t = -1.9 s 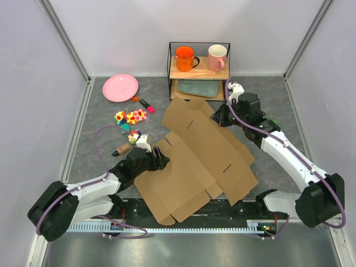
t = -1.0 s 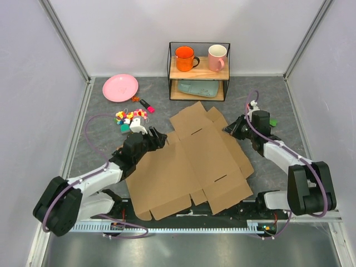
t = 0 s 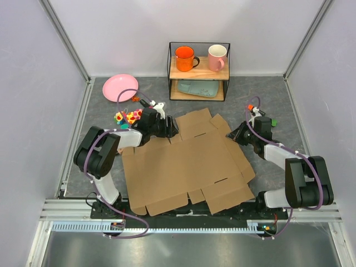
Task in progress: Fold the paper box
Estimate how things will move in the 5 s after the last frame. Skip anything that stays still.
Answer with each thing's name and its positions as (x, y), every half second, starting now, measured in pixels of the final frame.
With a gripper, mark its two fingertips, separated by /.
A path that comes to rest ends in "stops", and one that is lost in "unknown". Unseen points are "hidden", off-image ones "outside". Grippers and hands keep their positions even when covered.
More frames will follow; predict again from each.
brown cardboard box: (188, 164) (194, 170) (198, 175) (197, 174) (192, 174) (194, 174) (194, 179) stops
robot's left gripper: (169, 131)/(178, 132) (179, 135)/(179, 135) (182, 148)/(182, 148) (185, 151)/(185, 151) (178, 148)/(189, 156) (167, 140)/(183, 145) (139, 131)/(157, 129) (148, 125)/(164, 126) (151, 119)/(166, 122) (146, 117)/(162, 118) (144, 120)/(160, 120)
robot's right gripper: (228, 135)/(228, 135) (227, 134)/(227, 134) (223, 131)/(223, 131) (218, 127)/(218, 127) (204, 125)/(204, 125) (205, 127)/(205, 127) (203, 137)/(203, 137) (205, 138)/(205, 138) (200, 136)/(200, 136) (191, 139)/(191, 139) (194, 143)/(194, 143)

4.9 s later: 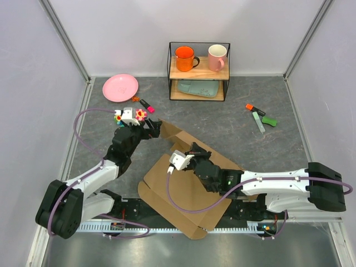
robot's left gripper: (145, 121)/(160, 121) (149, 122)/(163, 125) (157, 127)/(167, 131) (166, 133)/(166, 133) (168, 137)/(168, 137) (172, 144)/(172, 144) (179, 149)/(179, 149) (179, 147)/(180, 147) (178, 149)/(178, 149) (178, 156)/(178, 156) (169, 161)/(174, 163)
robot's right gripper: (193, 143)/(193, 143) (194, 144)/(194, 144) (194, 144)/(194, 144) (196, 142)/(196, 142) (198, 141)/(198, 141) stops

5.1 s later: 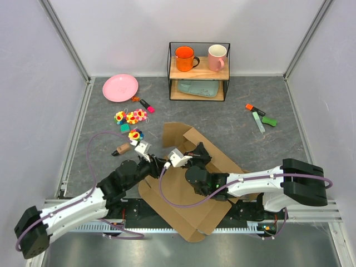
robot's left gripper: (166, 159)/(171, 162) (145, 125)/(155, 124) (165, 115)/(168, 114) (183, 132)/(186, 133) (180, 137)/(184, 139) (172, 143)/(180, 146) (170, 148)/(179, 153) (176, 150)/(185, 157) (179, 137)/(190, 146) (186, 139)/(186, 139) (184, 138)/(184, 138)
robot's right gripper: (199, 143)/(199, 143) (199, 143)/(199, 143) (199, 144)/(199, 144) (198, 144)/(198, 144) (198, 145)/(198, 145) (197, 146)/(197, 146) (197, 146)/(197, 146) (197, 146)/(197, 146) (197, 146)/(197, 146) (194, 146)/(194, 146) (190, 153)/(202, 140)

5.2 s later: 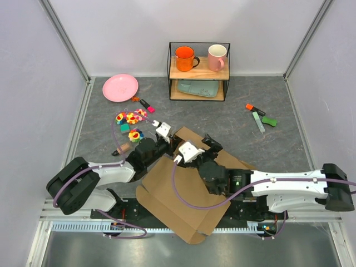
brown cardboard box: (193, 185) (196, 184) (204, 181) (199, 182) (191, 180) (189, 169) (188, 166) stops
robot's left gripper: (181, 138)/(181, 138) (184, 139)/(184, 139) (186, 136)/(186, 136) (177, 140)/(177, 140) (163, 139)/(163, 139) (155, 136)/(155, 136) (152, 134)/(152, 134) stops
robot's right gripper: (189, 147)/(205, 134) (192, 140)/(210, 129) (195, 142)/(212, 131) (221, 118)/(244, 116) (228, 123)/(250, 123) (222, 139)/(239, 141) (216, 149)/(231, 151) (215, 150)/(224, 151) (214, 153)/(226, 155) (215, 155)/(224, 156) (216, 151)/(217, 151)

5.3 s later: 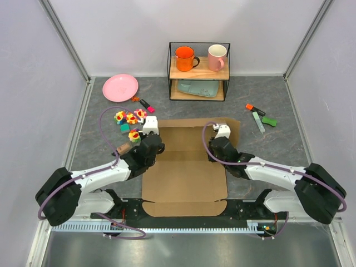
brown cardboard box: (187, 166) (187, 166) (187, 167) (188, 169) (188, 172) (188, 173) (186, 172) (185, 172) stops
robot's left gripper: (154, 133)/(154, 133) (155, 133)/(155, 133) (155, 133)/(155, 133) (157, 134)/(157, 134) (164, 133)/(164, 133) (164, 133)/(164, 133) (158, 132)/(158, 132) stops
robot's right gripper: (207, 151)/(209, 151) (201, 155)/(210, 152) (219, 125)/(234, 125) (221, 124)/(233, 122) (219, 124)/(233, 121) (217, 131)/(230, 126) (219, 132)/(232, 127) (217, 134)/(229, 129) (216, 126)/(228, 121) stops

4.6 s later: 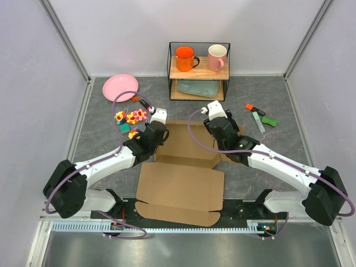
brown cardboard box: (185, 172) (182, 170) (182, 171) (180, 173) (176, 173) (175, 172) (174, 172) (174, 172) (174, 172) (179, 167) (181, 164)
robot's left gripper: (157, 132)/(157, 132) (157, 130)/(157, 130) (158, 128)/(158, 128) (164, 128)/(164, 128) (162, 127)/(162, 127) (160, 126)/(160, 126) (158, 127)/(158, 127) (153, 129)/(153, 129) (150, 131)/(150, 131) (151, 129)/(151, 129) (152, 128)/(152, 128)
robot's right gripper: (218, 125)/(230, 120) (217, 128)/(228, 122) (218, 127)/(231, 121) (215, 133)/(225, 126) (212, 134)/(222, 126) (216, 139)/(224, 131) (220, 138)/(224, 134) (215, 135)/(215, 135) (207, 133)/(207, 133) (209, 132)/(225, 132) (231, 129)/(248, 133)

